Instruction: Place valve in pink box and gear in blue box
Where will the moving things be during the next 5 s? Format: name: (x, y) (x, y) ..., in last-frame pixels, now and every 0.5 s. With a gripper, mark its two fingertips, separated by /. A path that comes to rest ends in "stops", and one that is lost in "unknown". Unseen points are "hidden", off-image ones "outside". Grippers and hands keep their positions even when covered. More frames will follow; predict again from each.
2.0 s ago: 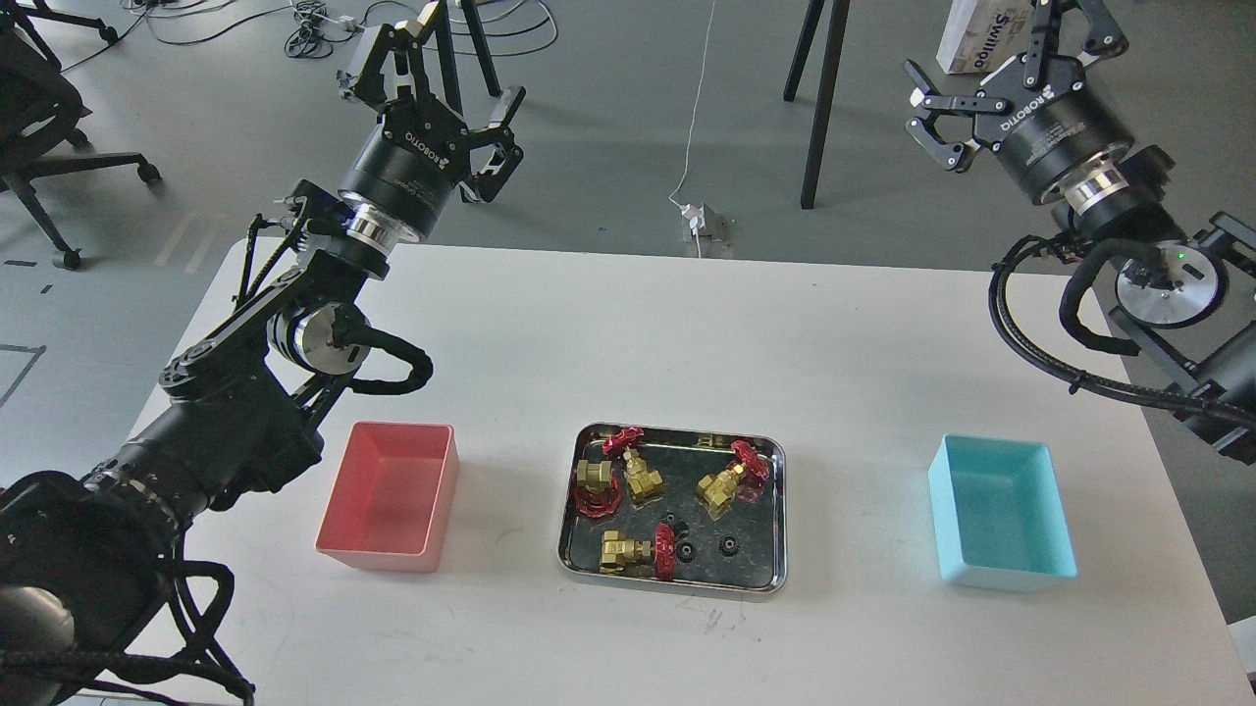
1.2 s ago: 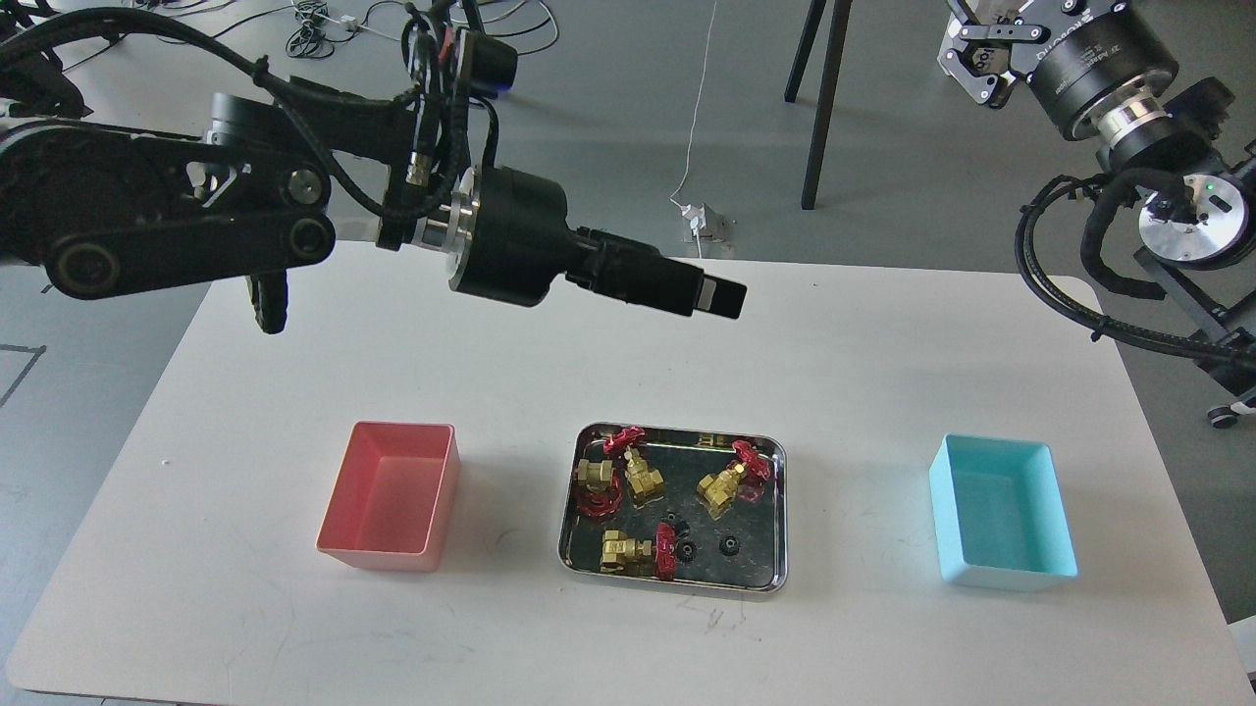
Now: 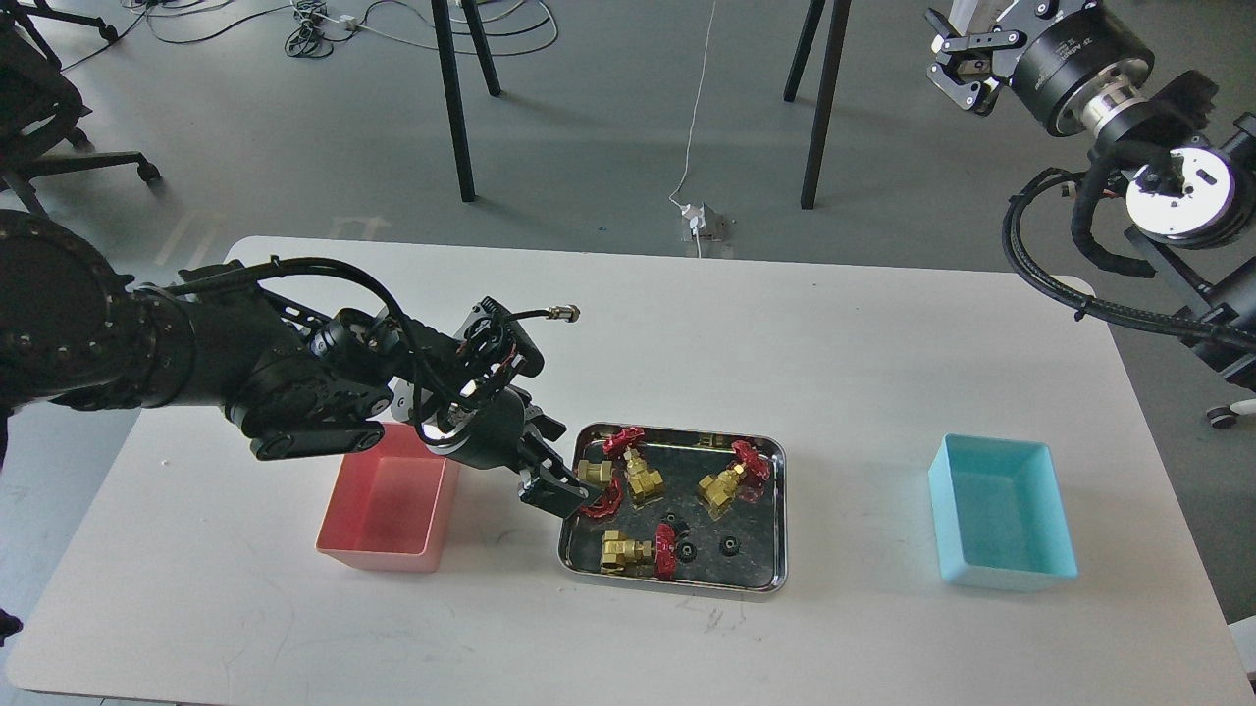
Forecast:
brass valve with red handwheel: (597, 486) (597, 486) (598, 486) (599, 486) (600, 486) (597, 463) (544, 452) (454, 450) (383, 455) (406, 477) (400, 486)
robot's left gripper: (576, 507)/(542, 452) (606, 508)/(578, 463) (600, 515)/(580, 480) (587, 510)/(575, 484) (590, 501)/(582, 485) (583, 478)/(577, 464) (555, 420)/(548, 406) (409, 431)/(401, 417) (379, 470)/(370, 456) (401, 497)/(393, 484) (403, 502)/(384, 473)
robot's right gripper: outside/(924, 17) outside/(921, 39) outside/(919, 48) outside/(923, 55) outside/(925, 65) outside/(924, 76) outside/(891, 37) outside/(886, 80) outside/(886, 81) (958, 17)/(898, 110) (972, 27)/(911, 118)

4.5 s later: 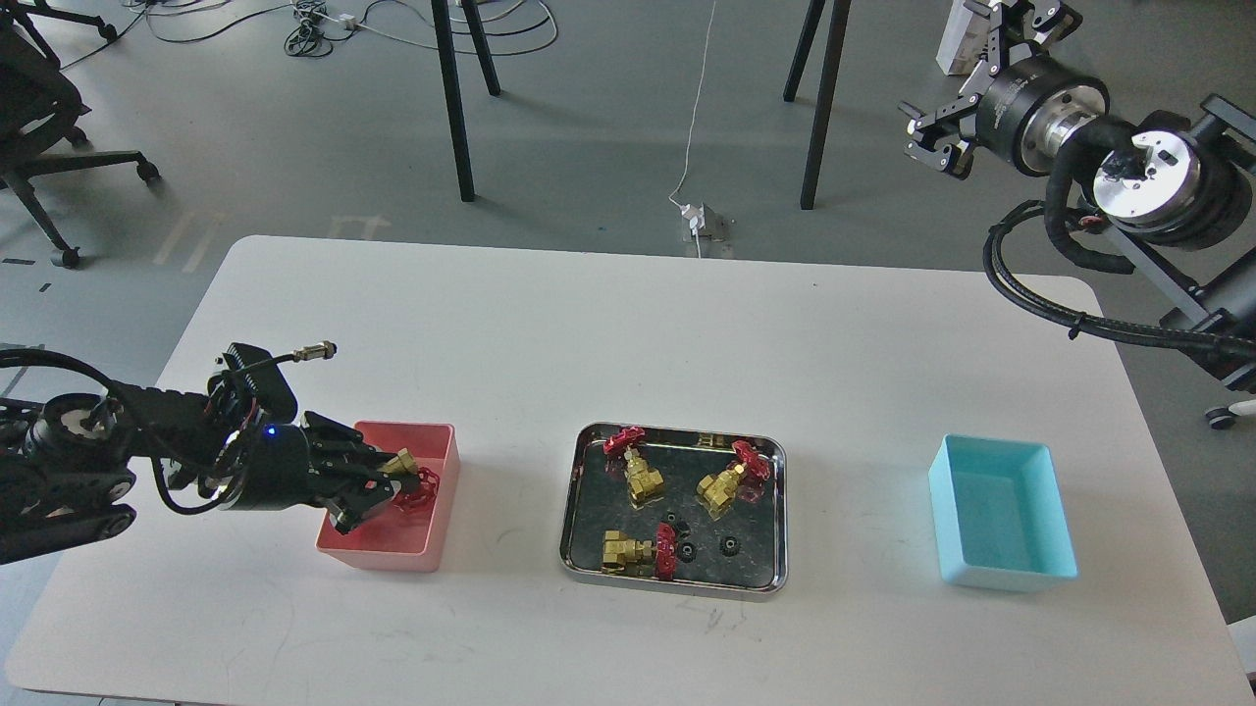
brass valve with red handwheel: (408, 479) (399, 487) (390, 495) stops
robot's left gripper: (402, 496)/(394, 483) (403, 502)/(384, 472) (437, 353)/(395, 328) outside outside outside outside/(537, 41) outside/(536, 58) outside/(536, 70) outside/(533, 76) outside/(531, 81)
robot's right gripper: (960, 17)/(900, 109) (972, 28)/(911, 119) (973, 36)/(912, 125) outside/(904, 74) (830, 143)/(873, 212) (743, 444)/(808, 401) (758, 544)/(791, 496) (750, 556)/(780, 514) (738, 563)/(768, 522) (734, 560)/(766, 522) (724, 553)/(758, 517)

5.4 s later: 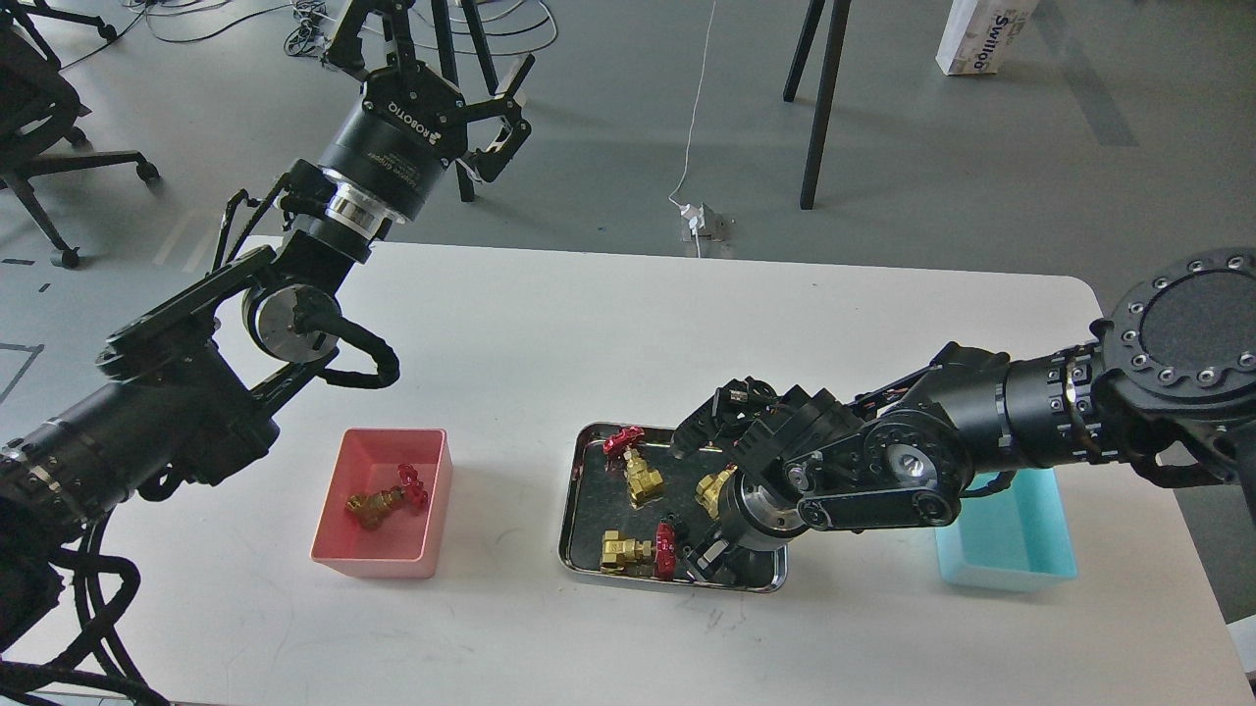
robot's left gripper: outside/(536, 83) (452, 1)/(535, 86) (451, 7)/(534, 91) (451, 8)/(533, 92) (452, 10)/(534, 93) (459, 17)/(541, 100) (461, 18)/(543, 100) (475, 20)/(557, 102) (492, 48)/(570, 128) (487, 62)/(565, 140) outside/(509, 78)
robot's right gripper: (703, 566)/(737, 532) (698, 577)/(732, 544) (704, 576)/(733, 547) (708, 574)/(734, 548) (719, 571)/(742, 547) (724, 563)/(738, 549) (717, 540)/(719, 539) (848, 402)/(850, 402) (1050, 486)/(1058, 488) (993, 477)/(1048, 488) (957, 292)/(1012, 339)

